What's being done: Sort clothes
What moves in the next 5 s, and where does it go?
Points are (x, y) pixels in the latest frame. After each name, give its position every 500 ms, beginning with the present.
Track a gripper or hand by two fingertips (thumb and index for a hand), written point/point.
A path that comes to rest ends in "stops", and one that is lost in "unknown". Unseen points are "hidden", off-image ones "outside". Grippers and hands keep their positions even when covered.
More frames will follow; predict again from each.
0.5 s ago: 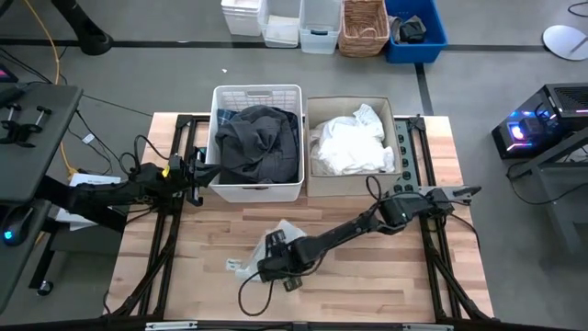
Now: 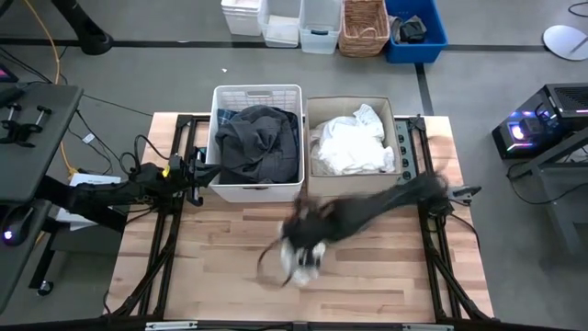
small white garment: (300, 255) (315, 216) (330, 178) (345, 140) (342, 140) (339, 140) (339, 139) stops
right gripper: (302, 260)/(306, 261) (322, 219)/(325, 221) (341, 179)/(343, 181) (361, 138)/(362, 141) (350, 177)/(350, 179) (344, 204)/(344, 206) (356, 190)/(356, 192) (356, 200)/(356, 201) (354, 204)/(354, 206) (358, 207)/(358, 209) (366, 203)/(366, 205)

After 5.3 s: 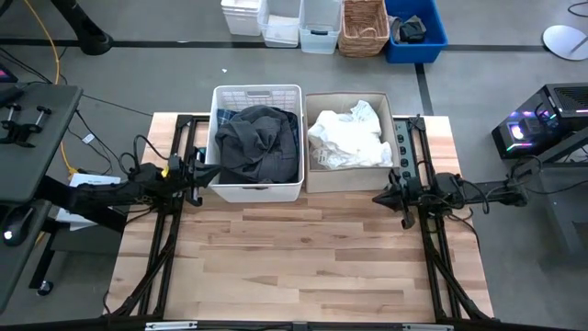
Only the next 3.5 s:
human hand: outside outside outside outside outside outside (5, 224)/(20, 227) (6, 208)/(21, 208)

